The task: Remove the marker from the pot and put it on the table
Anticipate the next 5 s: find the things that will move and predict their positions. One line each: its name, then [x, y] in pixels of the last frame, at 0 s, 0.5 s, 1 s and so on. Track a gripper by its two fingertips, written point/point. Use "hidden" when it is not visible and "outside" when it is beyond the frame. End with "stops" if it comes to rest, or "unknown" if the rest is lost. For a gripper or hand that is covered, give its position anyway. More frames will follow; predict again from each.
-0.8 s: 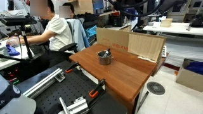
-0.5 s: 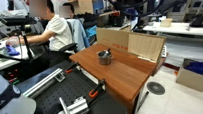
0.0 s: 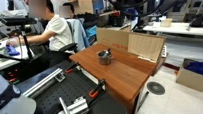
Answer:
gripper: [140, 26]/[123, 20] [140, 26]/[123, 20] [136, 29]/[120, 24] [129, 40]/[115, 39] [127, 41]/[113, 43] [125, 46]/[111, 47] [117, 49]/[105, 48] [114, 47]/[103, 46] [114, 49]/[104, 46] [114, 51]/[105, 49] [112, 51]/[109, 50]

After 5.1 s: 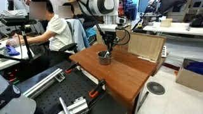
white marker with black cap: [107, 55] [107, 54] [109, 50] [114, 46] [119, 47] [121, 54] [124, 61] [127, 63] stops
gripper: [112, 51]/[109, 50] [112, 51]/[110, 50] [114, 45]/[112, 44] [122, 37]/[120, 37] [126, 41]/[123, 40] [130, 49]/[127, 48] [132, 59]/[129, 58] [135, 61]/[133, 60] [138, 61]/[133, 59] [141, 60]/[130, 56] [144, 51]/[132, 49]

